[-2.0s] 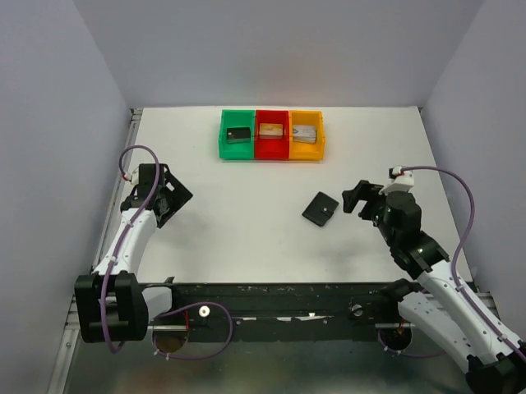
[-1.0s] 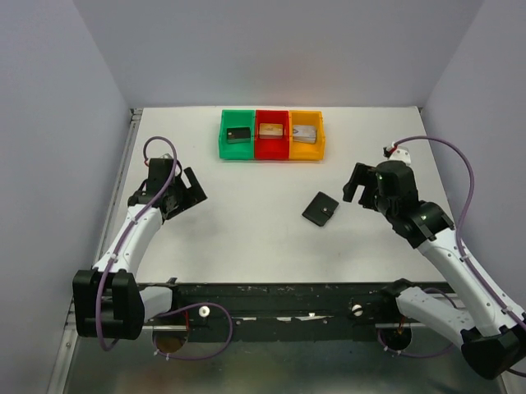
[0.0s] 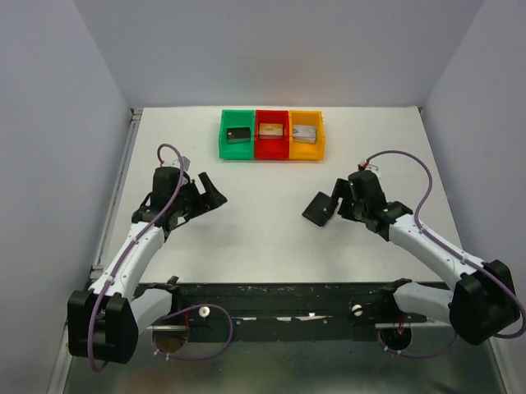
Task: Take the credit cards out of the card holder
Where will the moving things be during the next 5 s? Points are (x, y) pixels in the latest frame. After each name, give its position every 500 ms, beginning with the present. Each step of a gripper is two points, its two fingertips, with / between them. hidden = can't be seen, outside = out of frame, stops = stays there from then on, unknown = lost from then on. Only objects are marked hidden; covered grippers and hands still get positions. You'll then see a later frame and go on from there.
black card holder: (321, 209) (321, 209) (321, 209) (317, 210) (313, 212) (309, 226) (299, 240) (292, 243) (288, 235) (280, 233) (269, 229)
robot's left gripper: (206, 207)/(225, 199) (214, 215)/(230, 209) (216, 215)/(231, 209) (217, 215)/(232, 209) (219, 217)/(234, 211) (228, 224)/(242, 219) (241, 237)/(254, 232) (242, 241)/(255, 236) (244, 231)/(257, 227) (252, 217)/(259, 221) (257, 219)/(262, 225)
robot's right gripper: (329, 204)/(350, 211) (328, 205)/(342, 212) (329, 205)/(337, 211) (328, 205)/(331, 207) (325, 207)/(325, 207) (318, 217)/(318, 217) (307, 231)/(307, 231) (300, 234)/(300, 234) (294, 226)/(294, 226) (285, 223)/(285, 223) (274, 218)/(274, 218)

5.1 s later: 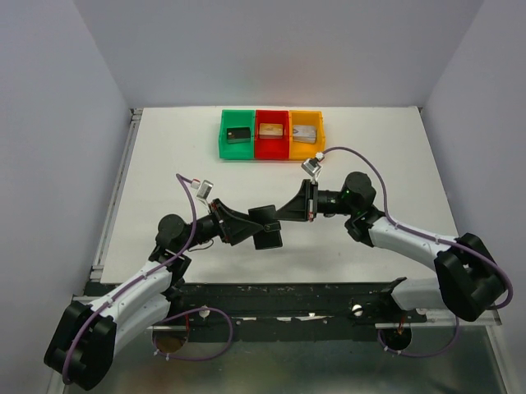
robot's left gripper: (257, 218)/(262, 225) (257, 219)/(260, 225) (257, 222)/(259, 225) (258, 223)/(258, 223) (255, 213)/(255, 213) (257, 207)/(257, 207) (259, 212)/(259, 212) stops
robot's right gripper: (273, 217)/(273, 217) (273, 219)/(273, 219) (275, 222)/(275, 222) (275, 223)/(277, 223) (271, 216)/(285, 210) (273, 215)/(293, 208) (270, 215)/(289, 207) (265, 218)/(283, 211) (262, 219)/(277, 212) (265, 219)/(275, 215) (268, 218)/(268, 218)

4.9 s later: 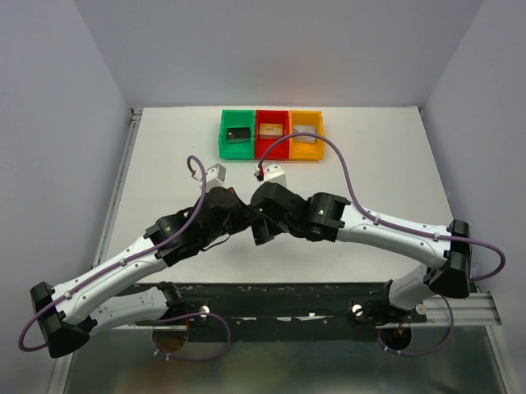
black card holder: (261, 224) (260, 224) (258, 222) (257, 224) (257, 230) (268, 234) (273, 231) (276, 233) stops
robot's left gripper: (256, 213)/(256, 213) (255, 213)/(255, 213) (252, 211)/(252, 211) (251, 212)/(251, 212) (249, 220)/(249, 220) (263, 228)/(263, 228) (266, 224)/(266, 224) stops
robot's right gripper: (267, 219)/(270, 218) (268, 218)/(268, 218) (273, 218)/(273, 218) (280, 217)/(282, 216) (269, 230)/(280, 222) (278, 229)/(283, 225) (294, 228)/(299, 224) (308, 220)/(322, 211) (296, 220)/(309, 207) (288, 227)/(298, 213) (278, 231)/(287, 218)

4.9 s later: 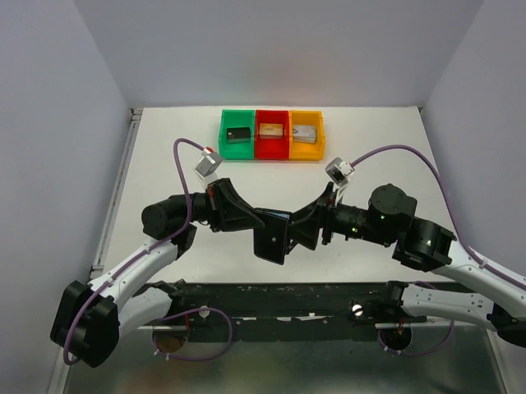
black card holder: (273, 236) (273, 234) (287, 232) (294, 225) (291, 221) (288, 220) (284, 221) (286, 222) (288, 221) (287, 222) (281, 226)
robot's left gripper: (265, 221)/(265, 221) (265, 220)/(265, 220) (259, 205)/(252, 218) (245, 189)/(251, 194) (275, 210)/(285, 215) (277, 215)/(292, 219) (272, 213)/(283, 214) (264, 213)/(281, 215) (271, 216)/(288, 218) (278, 216)/(281, 216) (274, 218)/(274, 218)
robot's right gripper: (280, 230)/(289, 217) (270, 231)/(275, 223) (282, 230)/(283, 228) (298, 218)/(300, 217) (289, 216)/(292, 216) (292, 218)/(295, 217) (293, 219)/(296, 218) (294, 219)/(297, 219) (296, 219)/(299, 218) (296, 221)/(298, 220) (291, 225)/(294, 225)

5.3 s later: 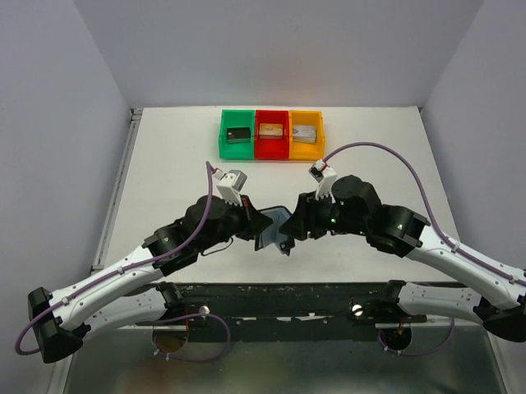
robot's left gripper: (272, 220)/(272, 220) (267, 222)/(267, 222) (263, 223)/(263, 223) (258, 220)/(258, 220) (256, 216)/(256, 216) (254, 216)/(254, 216) (255, 218)/(255, 218) (256, 218)/(256, 218) (256, 218)/(256, 218) (260, 218)/(260, 218) (263, 219)/(272, 221)
robot's right gripper: (280, 229)/(290, 225) (278, 228)/(286, 225) (278, 230)/(286, 226) (276, 234)/(282, 231) (280, 237)/(285, 235) (284, 236)/(287, 233) stops

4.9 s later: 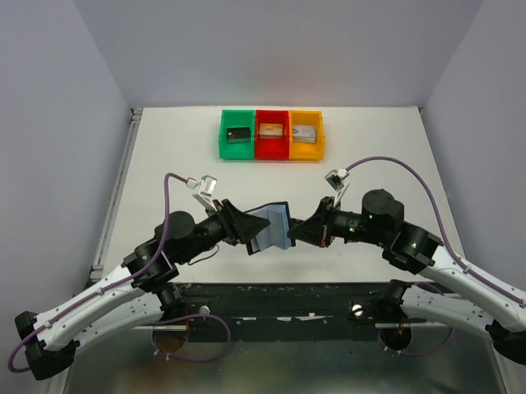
black card holder: (270, 227) (274, 227) (274, 227) (274, 227) (272, 227) (270, 227) (272, 234) (275, 235) stops
robot's left gripper: (261, 220)/(269, 221) (268, 221)/(278, 223) (269, 221)/(277, 224) (267, 223)/(268, 223) (260, 218)/(260, 218) (260, 220)/(260, 220) (265, 227)/(265, 227) (265, 227)/(265, 227) (265, 225)/(265, 225) (264, 229)/(264, 229) (253, 228)/(260, 226)
robot's right gripper: (289, 232)/(289, 232) (286, 232)/(286, 232) (286, 232)/(286, 232) (287, 232)/(287, 232) (288, 231)/(291, 229) (292, 231)/(303, 228) (295, 240)/(302, 239) (289, 237)/(292, 236) (281, 237)/(283, 237) stops

